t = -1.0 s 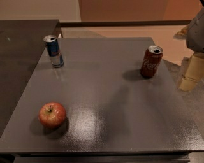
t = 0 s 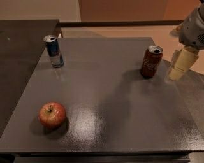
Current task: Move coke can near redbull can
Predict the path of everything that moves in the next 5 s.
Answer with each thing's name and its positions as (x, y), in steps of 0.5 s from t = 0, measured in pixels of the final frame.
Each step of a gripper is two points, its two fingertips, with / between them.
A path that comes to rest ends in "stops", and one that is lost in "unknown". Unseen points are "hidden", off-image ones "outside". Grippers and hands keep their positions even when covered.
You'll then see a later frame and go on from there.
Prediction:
red coke can: (151, 62) (151, 62) (151, 62) (151, 62) (151, 62) (149, 61) (146, 59) (133, 53) (117, 48) (100, 49) (87, 53)
robot gripper: (169, 81)/(171, 34) (162, 75)/(168, 32) (155, 72)/(164, 34) (152, 71)/(161, 38) (149, 69)/(157, 44) (147, 66)/(153, 46) (144, 62)/(149, 49) (131, 56)/(136, 42) (115, 50)/(119, 37) (99, 53)/(102, 39) (85, 56)/(89, 42)

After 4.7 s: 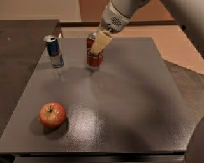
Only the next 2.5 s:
red coke can: (95, 50) (84, 54) (78, 55) (76, 55) (74, 54) (73, 55)
robot gripper: (93, 53)/(97, 40) (82, 58)/(85, 44) (76, 59)/(80, 45) (74, 59)/(77, 45) (71, 59)/(75, 45) (71, 64)/(75, 39)

